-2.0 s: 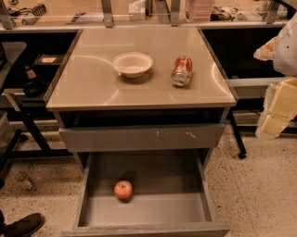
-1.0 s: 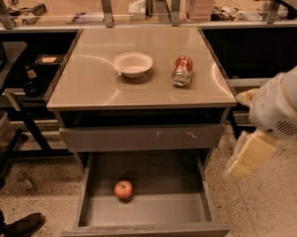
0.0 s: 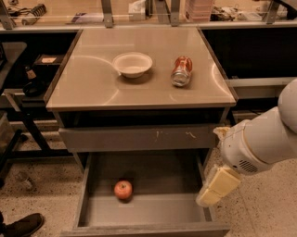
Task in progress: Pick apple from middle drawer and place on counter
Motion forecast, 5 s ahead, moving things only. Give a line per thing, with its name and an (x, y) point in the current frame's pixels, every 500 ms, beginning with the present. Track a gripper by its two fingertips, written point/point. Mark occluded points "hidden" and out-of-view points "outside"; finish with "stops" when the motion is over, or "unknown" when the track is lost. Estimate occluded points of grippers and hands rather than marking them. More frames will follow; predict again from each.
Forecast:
robot gripper with yellow fingers: (199, 203)/(214, 131) (179, 207)/(199, 141) (168, 210)/(190, 147) (161, 212)/(185, 153) (153, 212)/(179, 158) (145, 211)/(173, 164) (136, 210)/(166, 169) (129, 210)/(160, 171) (122, 210)/(154, 173) (117, 209)/(149, 174) (115, 207)/(146, 173)

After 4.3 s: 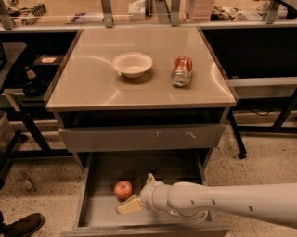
robot gripper with yellow fingers: (117, 210)/(149, 174) (115, 208)/(147, 174) (114, 206)/(144, 173) (112, 204)/(142, 172) (109, 202)/(140, 171) (108, 201)/(139, 172) (108, 202)/(140, 174) (112, 195)/(134, 177) (113, 193)/(131, 179) (113, 193)/(131, 179) (110, 194)/(129, 180)

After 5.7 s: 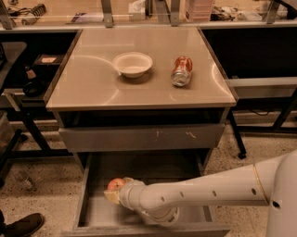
red apple: (117, 187) (111, 182) (107, 176) (103, 170) (98, 163) (95, 152) (93, 139) (93, 131) (92, 125) (90, 117) (86, 105)
robot gripper with yellow fingers: (104, 193)/(125, 178) (99, 187)/(120, 172) (93, 182)/(116, 166) (89, 175)/(112, 160) (84, 169)/(108, 153) (80, 158)/(105, 141) (77, 146)/(104, 128) (76, 138)/(104, 119) (75, 132)/(103, 113) (73, 125)/(102, 104) (68, 113)/(99, 91)

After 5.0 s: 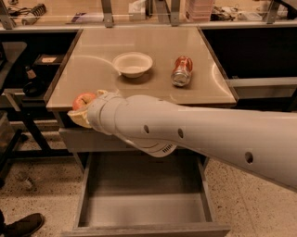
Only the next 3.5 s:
red apple: (86, 105) (85, 99) (83, 85) (86, 81) (86, 79) (86, 76) stops
robot gripper with yellow fingers: (68, 113)/(99, 91) (68, 107)/(98, 85) (67, 94)/(96, 72) (71, 90)/(99, 70) (73, 87)/(99, 69) (74, 84)/(98, 67) stops

